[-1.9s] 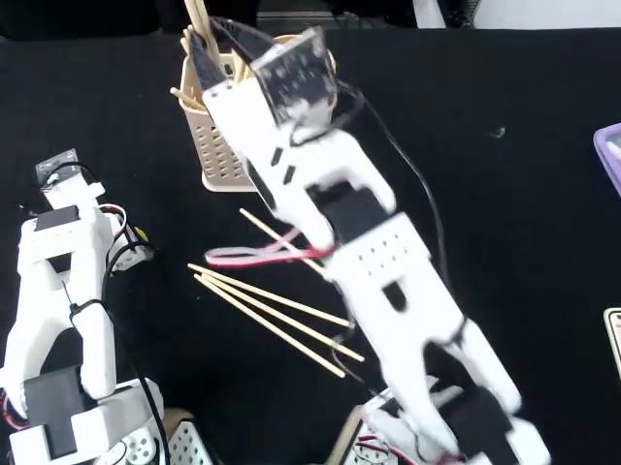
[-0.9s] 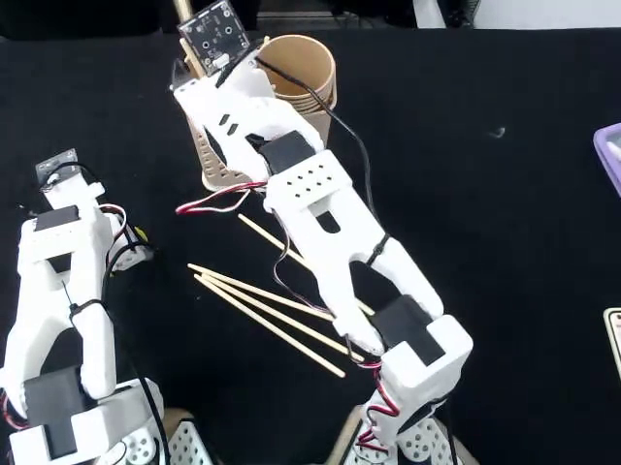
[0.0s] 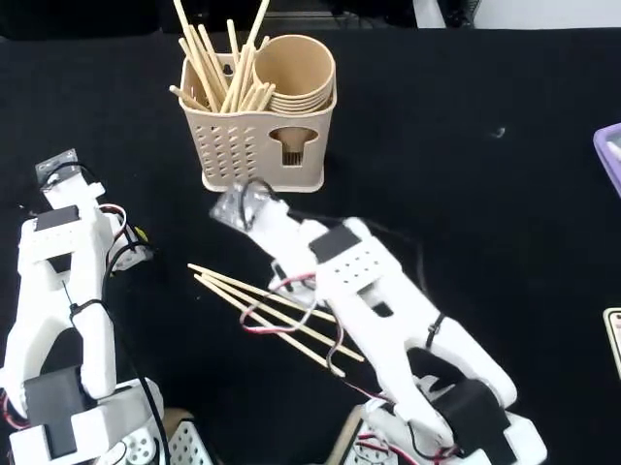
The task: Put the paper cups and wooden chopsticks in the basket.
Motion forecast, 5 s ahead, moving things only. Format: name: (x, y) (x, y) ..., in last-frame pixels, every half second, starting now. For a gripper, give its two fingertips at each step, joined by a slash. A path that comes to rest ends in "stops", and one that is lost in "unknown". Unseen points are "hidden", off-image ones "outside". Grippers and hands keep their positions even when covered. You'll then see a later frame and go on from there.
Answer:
wooden chopstick: (241, 68) (241, 68) (241, 68) (241, 68) (241, 68) (238, 85) (236, 103) stops
wooden chopstick: (307, 264) (305, 264) (301, 262) (259, 174) (217, 86) (208, 71) (215, 91) stops
wooden chopstick: (272, 295) (272, 295) (272, 295) (272, 295) (272, 295) (272, 295) (272, 295) (272, 295) (271, 296) (267, 273) (244, 159)
wooden chopstick: (282, 317) (282, 317) (282, 317) (282, 317) (282, 317) (282, 317) (282, 317) (282, 317) (282, 314) (281, 288) (252, 171)
right gripper: (282, 265)/(306, 248) (293, 264)/(302, 256) (287, 258)/(295, 250) (240, 155)/(250, 149) (193, 53)/(204, 47) (192, 41)/(211, 32) (232, 150)/(256, 135) (264, 287)/(283, 267) (265, 311)/(278, 294) (261, 281)/(270, 270) (234, 164)/(247, 152)

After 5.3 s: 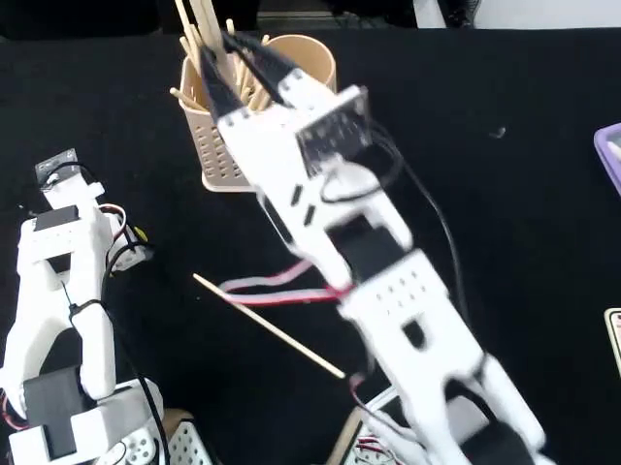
wooden chopstick: (214, 41) (218, 50) (222, 60) (224, 66) stops
wooden chopstick: (212, 46) (210, 72) (209, 98) (209, 113) stops
wooden chopstick: (269, 325) (269, 325) (269, 325) (269, 325) (269, 325) (270, 321) (272, 308) (248, 203) (224, 98) (206, 50) (196, 89)
right gripper: (204, 46)/(222, 34) (207, 54)/(228, 42) (210, 62)/(234, 50) (231, 169)/(253, 153) (242, 317)/(258, 297) (248, 318)/(260, 302) (251, 300)/(258, 293) (229, 185)/(238, 180) (207, 69)/(217, 68) (199, 3)/(217, 0) (213, 12)/(247, 0)

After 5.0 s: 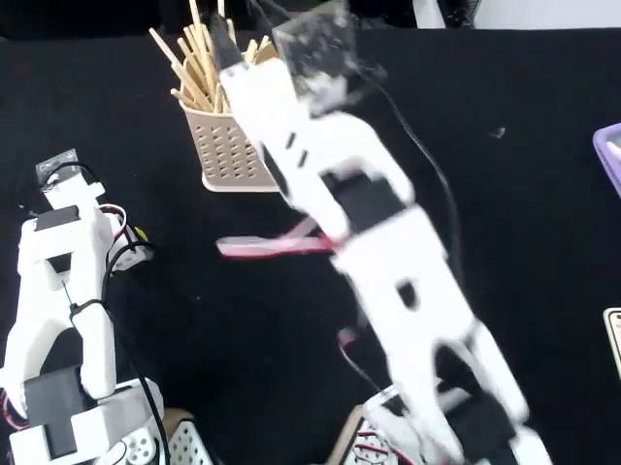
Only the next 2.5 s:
left gripper: (130, 247)/(120, 251) (124, 245)/(115, 249) (152, 273)/(143, 274) (163, 308)/(153, 309) (163, 318)/(153, 319) (163, 318)/(153, 319)
right gripper: (213, 12)/(247, 0) (352, 157)/(363, 151) (373, 242)/(383, 239) (382, 289)/(392, 286) (381, 300)/(391, 297) (381, 300)/(391, 297)

